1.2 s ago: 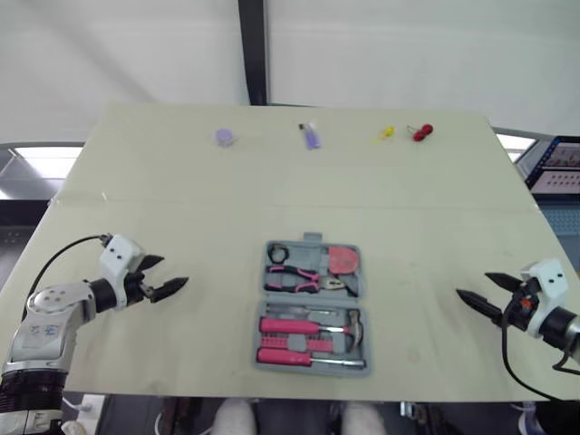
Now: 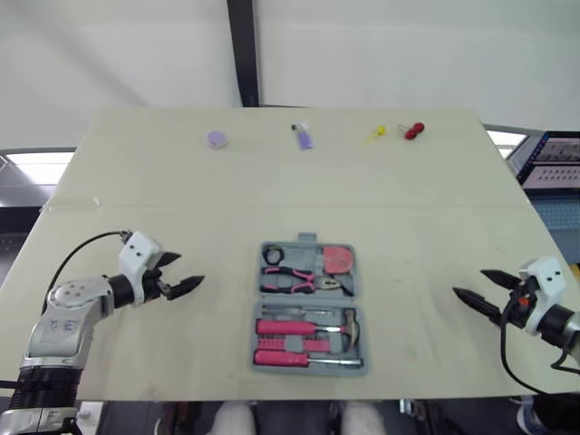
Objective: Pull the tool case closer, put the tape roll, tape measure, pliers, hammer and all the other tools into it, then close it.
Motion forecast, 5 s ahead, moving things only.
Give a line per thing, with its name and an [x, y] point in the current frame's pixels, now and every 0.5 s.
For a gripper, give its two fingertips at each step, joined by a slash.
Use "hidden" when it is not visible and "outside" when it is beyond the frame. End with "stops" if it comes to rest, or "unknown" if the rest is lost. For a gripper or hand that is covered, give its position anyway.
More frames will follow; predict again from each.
gray tool case: [309, 308] [309, 308] [309, 308] [310, 312] [310, 317] [311, 322] [311, 331] stops
left gripper: [205, 276]/[181, 256] [237, 287]/[220, 271] [256, 288]/[253, 285] [260, 295]/[255, 293] [263, 302]/[257, 301] [265, 310]/[259, 309] [265, 319]/[259, 318] [263, 323]/[258, 322] [264, 323]/[258, 322] [266, 322]/[260, 321] [259, 319]/[254, 318]
right gripper: [452, 288]/[480, 271] [398, 295]/[418, 277] [364, 300]/[371, 298] [361, 304]/[367, 303] [357, 308]/[364, 308] [354, 313]/[361, 313] [355, 321]/[361, 321] [354, 325]/[359, 325] [354, 326]/[359, 325] [355, 324]/[361, 323] [361, 325]/[367, 320]

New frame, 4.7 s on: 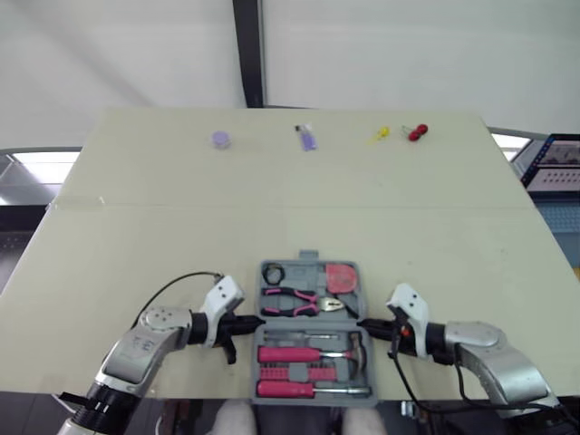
gray tool case: [312, 334] [311, 333] [311, 332] [311, 332] [311, 332] [309, 330] [305, 329] [302, 333] [304, 343] [307, 355] [304, 362]
left gripper: [266, 322]/[261, 321] [255, 318]/[249, 316] [243, 313]/[238, 312] [255, 339]/[249, 336] [268, 359]/[261, 356] [272, 359]/[264, 356] [269, 355]/[262, 353] [263, 348]/[256, 348] [264, 345]/[256, 345] [210, 314]/[202, 314] [184, 285]/[165, 266]
right gripper: [356, 324]/[362, 323] [365, 325]/[371, 318] [374, 327]/[380, 313] [361, 298]/[369, 291] [341, 277]/[351, 278] [335, 279]/[345, 279] [338, 278]/[347, 272] [345, 289]/[350, 274] [352, 316]/[353, 287] [361, 347]/[355, 316] [424, 300]/[440, 277]

